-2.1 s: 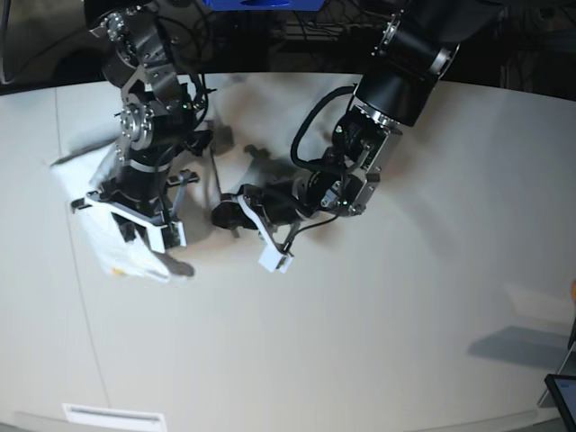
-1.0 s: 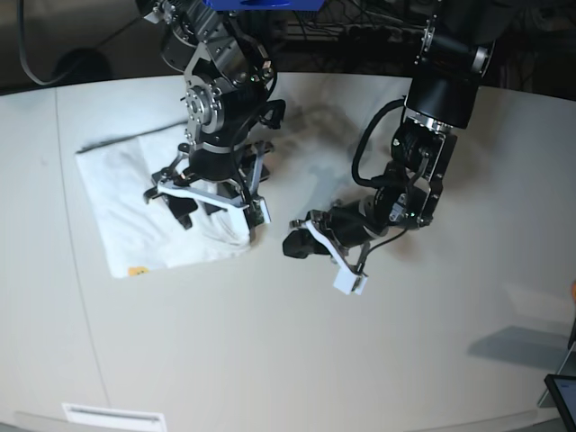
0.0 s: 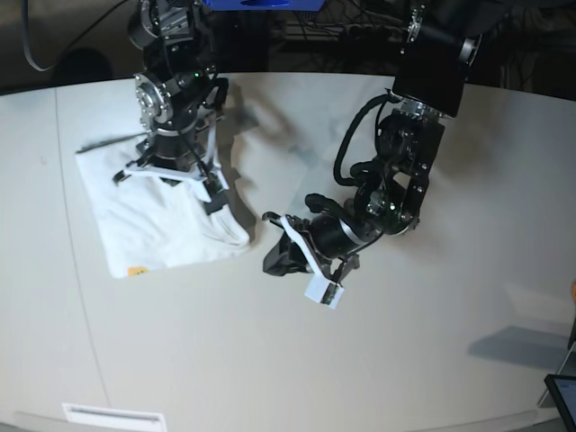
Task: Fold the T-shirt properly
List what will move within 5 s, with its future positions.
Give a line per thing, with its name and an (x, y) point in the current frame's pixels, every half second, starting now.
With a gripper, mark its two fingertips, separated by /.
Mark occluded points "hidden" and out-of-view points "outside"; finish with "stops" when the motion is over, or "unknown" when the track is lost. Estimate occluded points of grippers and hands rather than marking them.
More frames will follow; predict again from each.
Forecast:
folded white T-shirt: (164, 197) (164, 197) (164, 197) (164, 197) (164, 197) (164, 197) (164, 197) (170, 207) (188, 235) (208, 270) (205, 291)
robot's left gripper: (265, 260)/(265, 260) (304, 266)/(304, 266) (308, 263)/(308, 263) (266, 265)/(266, 265) (215, 225)/(215, 225) (166, 166)/(166, 165) (177, 149)/(177, 149) (180, 151)/(180, 151) (216, 189)/(216, 189) (269, 255)/(268, 255) (243, 282)/(243, 282)
robot's right gripper: (165, 183)/(164, 183) (204, 147)/(203, 147) (199, 135)/(199, 135) (178, 189)/(177, 189) (80, 230)/(80, 230) (26, 207)/(25, 207) (23, 198)/(23, 198) (23, 200)/(22, 200) (21, 200)/(20, 200) (14, 204)/(14, 204) (21, 203)/(21, 203)

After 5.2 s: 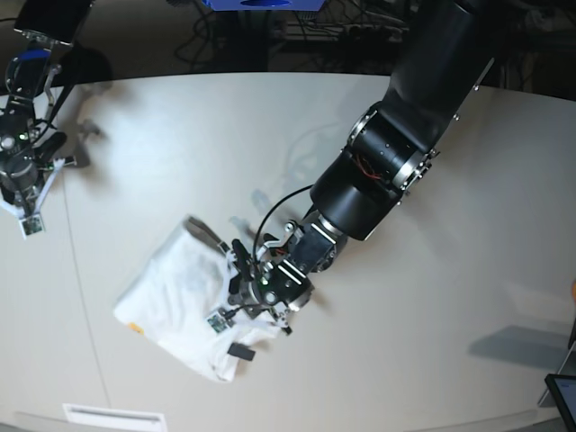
folded white T-shirt: (203, 300) (203, 300) (203, 300) (193, 297) (176, 290) (148, 270) (120, 250) (114, 246) stops
robot's left gripper: (241, 287)/(241, 287) (335, 349)/(335, 349) (422, 234)/(422, 234) (419, 215)/(419, 215) (417, 226)/(417, 226) (390, 242)/(390, 242) (334, 266)/(334, 266) (158, 242)/(158, 242) (146, 245)/(146, 245) (119, 221)/(119, 221) (145, 205)/(145, 205)
robot's right gripper: (29, 203)/(29, 203) (81, 281)/(80, 282) (152, 319)/(151, 319) (151, 312)/(151, 313) (112, 280)/(111, 280) (74, 215)/(74, 216) (71, 213)/(71, 213) (77, 233)/(77, 233) (69, 224)/(69, 224) (73, 216)/(72, 216) (72, 215)/(72, 215)

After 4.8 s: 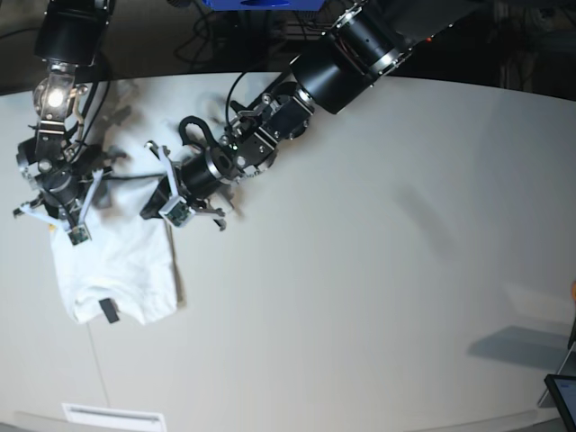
folded white T-shirt: (114, 246) (113, 244) (109, 242) (96, 238) stops
robot's left gripper: (146, 209)/(145, 209) (148, 202)/(148, 202) (148, 201)/(148, 201) (152, 200)/(152, 200) (159, 261)/(159, 261) (253, 218)/(253, 218) (288, 143)/(288, 143) (309, 77)/(309, 77) (323, 14)/(323, 14) (337, 18)/(337, 18) (336, 7)/(336, 7)
robot's right gripper: (73, 215)/(72, 215) (52, 213)/(52, 213) (52, 213)/(51, 213) (39, 205)/(38, 205) (22, 232)/(22, 232) (22, 219)/(22, 219) outside (2, 96)/(1, 96) (43, 42)/(42, 42) (119, 12)/(119, 12) (144, 19)/(144, 19)

